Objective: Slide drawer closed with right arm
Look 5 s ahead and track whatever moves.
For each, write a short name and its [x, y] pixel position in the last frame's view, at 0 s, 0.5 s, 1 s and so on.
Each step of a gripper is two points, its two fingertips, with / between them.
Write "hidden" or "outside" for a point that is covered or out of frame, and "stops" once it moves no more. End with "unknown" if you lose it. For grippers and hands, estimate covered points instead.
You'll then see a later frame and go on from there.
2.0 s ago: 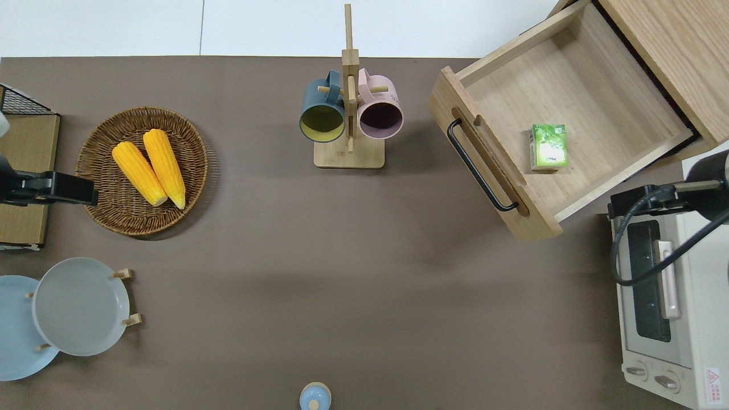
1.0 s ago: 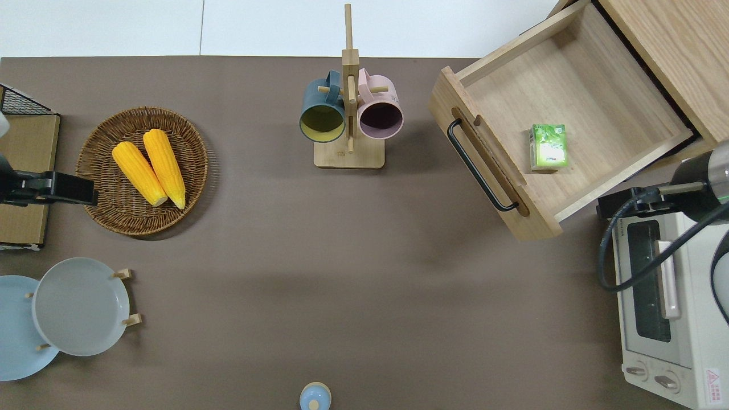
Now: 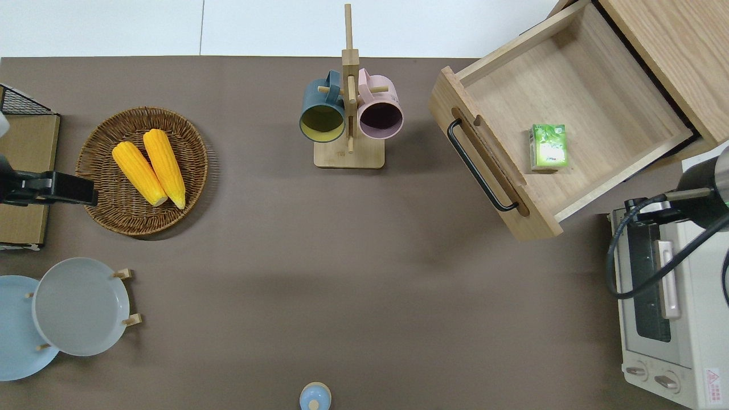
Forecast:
wooden drawer with black handle: [558, 120] [558, 120] [558, 120] [558, 120] [558, 120] [558, 120] [558, 120] [558, 120] [559, 119] [563, 117] [586, 103]
right gripper: [625, 206]/[627, 219] [623, 206]/[624, 218] [558, 214]/[560, 227] [495, 218]/[498, 230] [442, 200]/[447, 212] [436, 188]/[441, 199] [442, 180]/[448, 190] [455, 169]/[460, 180] [469, 160]/[474, 170] [485, 154]/[490, 164] [513, 137]/[519, 147]

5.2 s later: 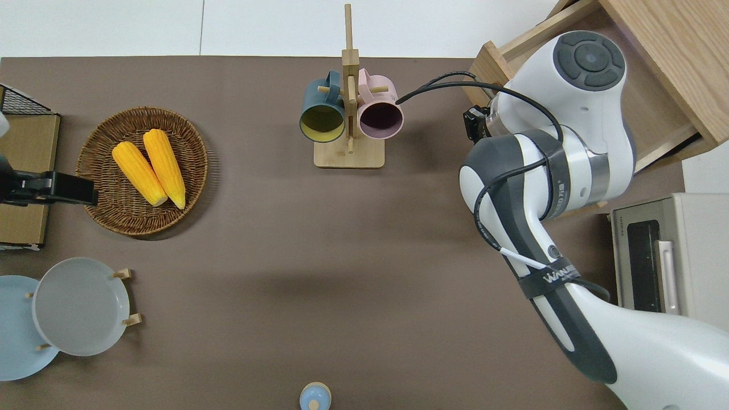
wooden drawer with black handle: [599, 95] [620, 82] [641, 69] [660, 57] [675, 48] [677, 46] [683, 42] stops
right gripper: [527, 129]/[533, 139] [550, 116]/[555, 126] [572, 103]/[578, 113] [593, 90]/[599, 101] [611, 81]/[616, 91] [612, 79]/[618, 90] stops

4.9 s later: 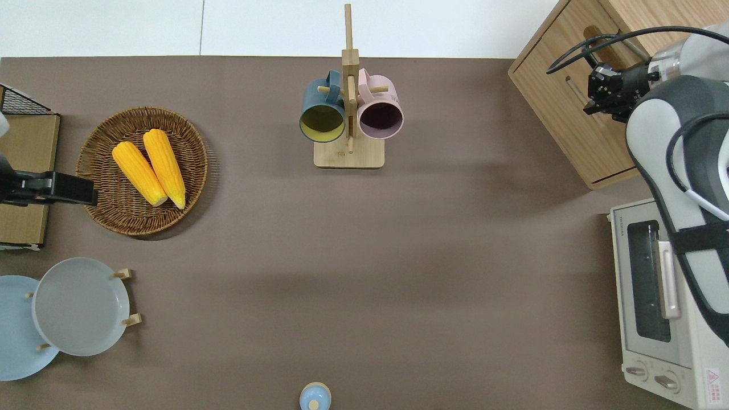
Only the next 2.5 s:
right gripper: [621, 75]/[627, 85] [607, 87]/[613, 97] [601, 116]/[605, 126] [595, 146]/[599, 157] [605, 168]/[608, 179] [630, 183]/[631, 195]

